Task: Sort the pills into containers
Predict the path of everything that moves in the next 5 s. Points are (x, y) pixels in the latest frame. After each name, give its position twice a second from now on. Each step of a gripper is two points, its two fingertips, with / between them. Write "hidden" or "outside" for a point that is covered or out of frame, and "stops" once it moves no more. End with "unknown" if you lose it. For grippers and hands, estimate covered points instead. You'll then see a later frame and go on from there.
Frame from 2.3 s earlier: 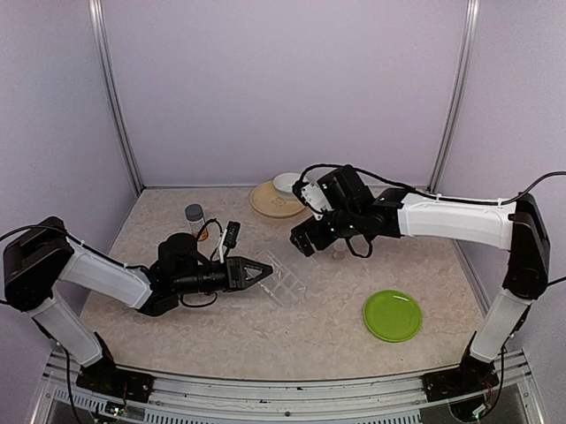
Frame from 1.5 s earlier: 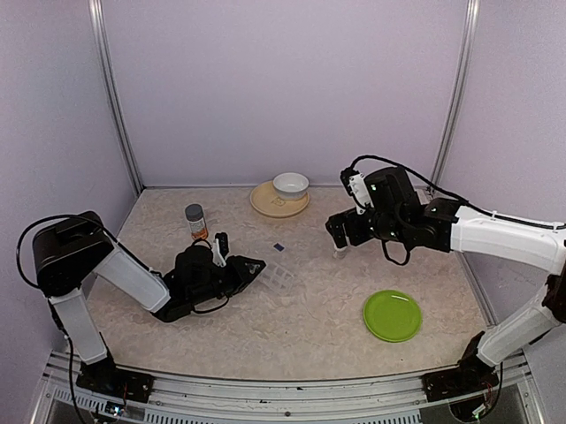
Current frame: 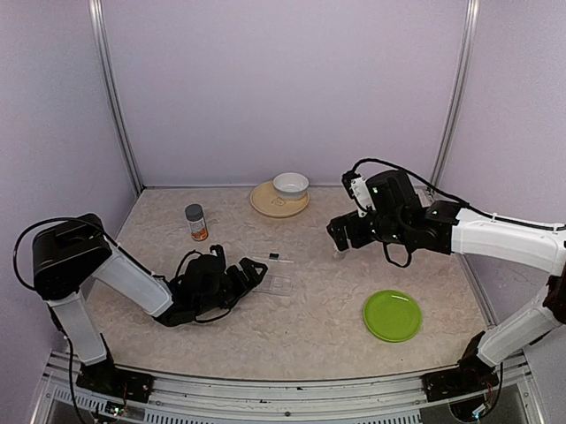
clear plastic pill organizer: (272, 276) (272, 276) (272, 276) (273, 275) (276, 272) (275, 269) (273, 266) stops
robot's left gripper: (245, 286)/(265, 267) (237, 290)/(260, 272) (231, 290)/(254, 273) (239, 294)/(258, 280) (254, 289)/(271, 277) (253, 280)/(270, 268) (243, 273)/(260, 260) (224, 270)/(241, 256) (207, 258)/(227, 241) (183, 232)/(209, 216) (174, 183)/(204, 167)
robot's right gripper: (329, 228)/(363, 215) (313, 256)/(341, 236) (281, 292)/(303, 264) (277, 304)/(298, 276) (288, 294)/(312, 268) (295, 284)/(319, 260) (287, 284)/(312, 259) (271, 287)/(295, 263) (268, 283)/(292, 259) (280, 262)/(309, 237) (323, 242)/(355, 224)

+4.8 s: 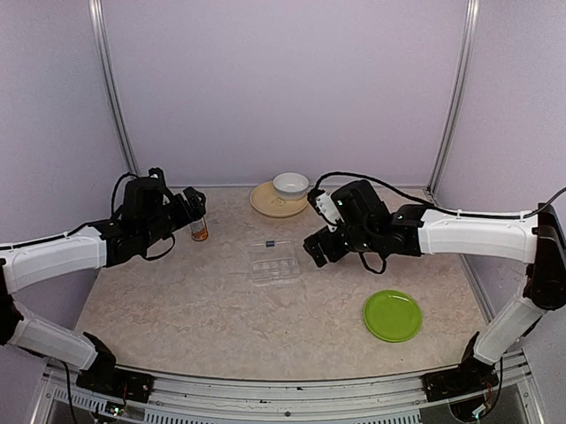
small white pill bottle: hidden (340, 249) (340, 249) (340, 249) hidden (332, 255) (302, 279) (300, 295) (299, 301) stops
white bottle cap: hidden (340, 242) (340, 242) (340, 242) hidden hidden (301, 272) (299, 289) (299, 295) stops
robot's left gripper: (175, 213)/(203, 196) (180, 186)/(208, 172) (218, 215)/(246, 208) (230, 229)/(260, 227) (214, 233)/(244, 232) (209, 242)/(240, 243) (208, 242)/(238, 244) (213, 245)/(242, 249) (225, 255)/(254, 262) (231, 261)/(260, 270) (268, 272)/(294, 291)
robot's right gripper: (305, 248)/(335, 228) (340, 246)/(371, 233) (344, 255)/(376, 246) (333, 251)/(361, 244) (332, 246)/(348, 242) (331, 248)/(339, 246) (298, 279)/(306, 274) (296, 300)/(304, 294) (295, 303)/(303, 296) (294, 310)/(320, 290) (330, 278)/(363, 264)

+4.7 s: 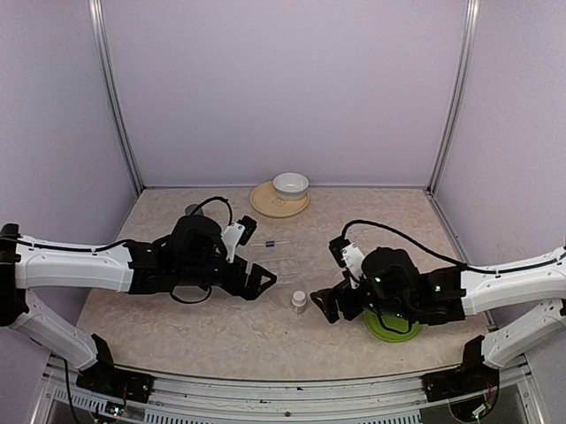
small white pill bottle: (299, 302) (299, 302) (299, 302) (299, 302) (299, 302) (300, 294) (304, 300) (307, 307) (309, 318) stops
white bottle cap: (299, 296) (299, 296) (299, 296) (299, 296) (299, 296) (298, 287) (297, 293) (296, 299) (298, 310) stops
robot's left gripper: (247, 265)/(275, 280) (276, 283)/(299, 301) (288, 288)/(304, 302) (292, 291)/(305, 302) (297, 294)/(304, 299) (298, 284)/(305, 290) (300, 277)/(303, 286) (300, 294)/(296, 307) (302, 305)/(297, 318) stops
robot's right gripper: (312, 296)/(343, 276) (330, 279)/(363, 267) (326, 287)/(360, 274) (328, 284)/(363, 273) (329, 286)/(364, 274) (327, 294)/(357, 277) (323, 309)/(333, 277) (320, 330)/(317, 295) (310, 338)/(299, 310) (306, 339)/(297, 319) (305, 331)/(300, 316)

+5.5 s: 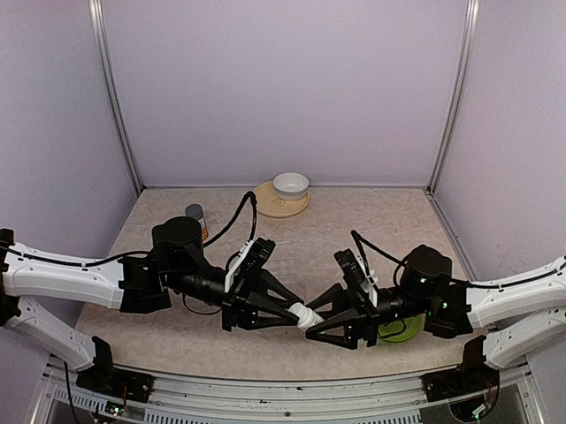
small white pill bottle: (307, 318) (308, 316) (308, 313) (310, 312) (321, 284) (333, 266) (341, 277) (342, 283) (342, 271) (342, 260) (338, 257)
white bottle cap: (297, 310) (298, 308) (298, 306) (298, 305) (312, 276) (326, 257) (333, 269) (335, 276) (336, 264) (337, 253) (333, 250)
robot's left gripper: (302, 306)/(297, 320) (300, 303)/(296, 317) (302, 300)/(298, 314) (303, 299)/(299, 313) (316, 267)/(318, 276) (308, 264)/(324, 274) (304, 243)/(309, 284) (329, 259)/(317, 309) (341, 261)/(329, 310) (332, 239)/(329, 276) (334, 231)/(326, 266)
robot's right gripper: (307, 335)/(300, 316) (312, 335)/(304, 314) (312, 322)/(305, 305) (310, 322)/(304, 310) (316, 292)/(316, 279) (327, 272)/(332, 260) (334, 289)/(335, 275) (341, 306)/(337, 288) (341, 293)/(339, 276) (338, 271)/(340, 259) (330, 262)/(330, 251)

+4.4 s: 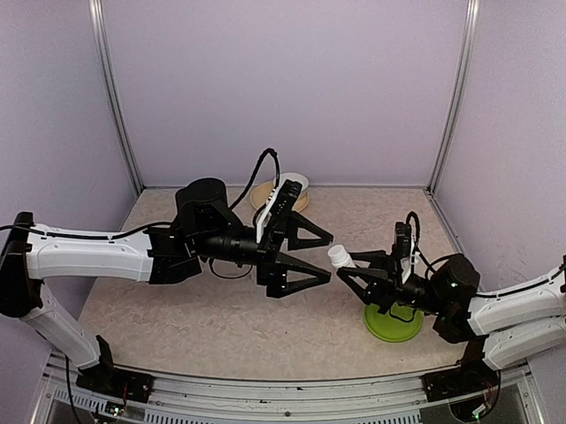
small white pill bottle: (342, 261) (339, 257) (336, 254) (337, 249) (344, 244) (343, 249) stops
white bottle cap: (337, 254) (334, 250) (330, 247) (332, 242) (340, 237) (338, 241) (336, 246) (336, 246) (337, 245) (336, 242) (329, 235)
robot's left gripper: (332, 240)/(329, 278) (334, 231)/(327, 266) (335, 234)/(330, 267) (335, 235)/(333, 267) (329, 236)/(327, 269) (332, 224)/(337, 252) (340, 238)/(343, 263) (340, 240)/(342, 256) (339, 240)/(342, 249) (335, 237)/(341, 241) (330, 235)/(340, 236)
robot's right gripper: (339, 270)/(341, 259) (329, 263)/(330, 252) (328, 267)/(328, 255) (335, 257)/(335, 247) (346, 247)/(347, 237) (339, 262)/(339, 251) (339, 263)/(339, 252) (339, 263)/(339, 252) (340, 262)/(340, 250) stops

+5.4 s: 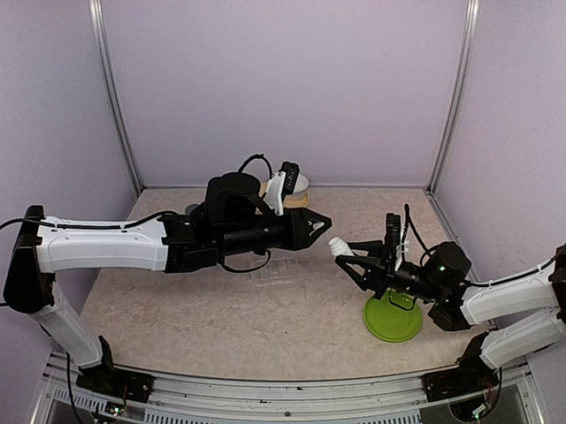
small white pill bottle: (341, 250) (344, 248) (345, 250) (345, 252) (345, 252) (335, 252) (323, 253) (312, 254) (308, 257) (305, 260) (304, 262)
white bottle cap: (321, 224) hidden hidden hidden hidden hidden hidden (228, 279) stops
robot's left gripper: (319, 223)/(329, 223) (268, 230)/(279, 230) (224, 254)/(235, 254) (220, 268)/(231, 268) (222, 276)/(234, 276) (217, 263)/(239, 263) (208, 243)/(235, 242) (194, 237)/(226, 236) (189, 238)/(221, 240) (190, 241)/(220, 245) (189, 245)/(219, 250)
robot's right gripper: (337, 258)/(341, 248) (341, 257)/(344, 247) (341, 258)/(344, 248) (341, 260)/(344, 250) (341, 260)/(344, 250) (335, 262)/(339, 251) (315, 266)/(320, 256) (306, 259)/(313, 249) (302, 261)/(309, 253) (299, 264)/(306, 256) (299, 267)/(306, 259)

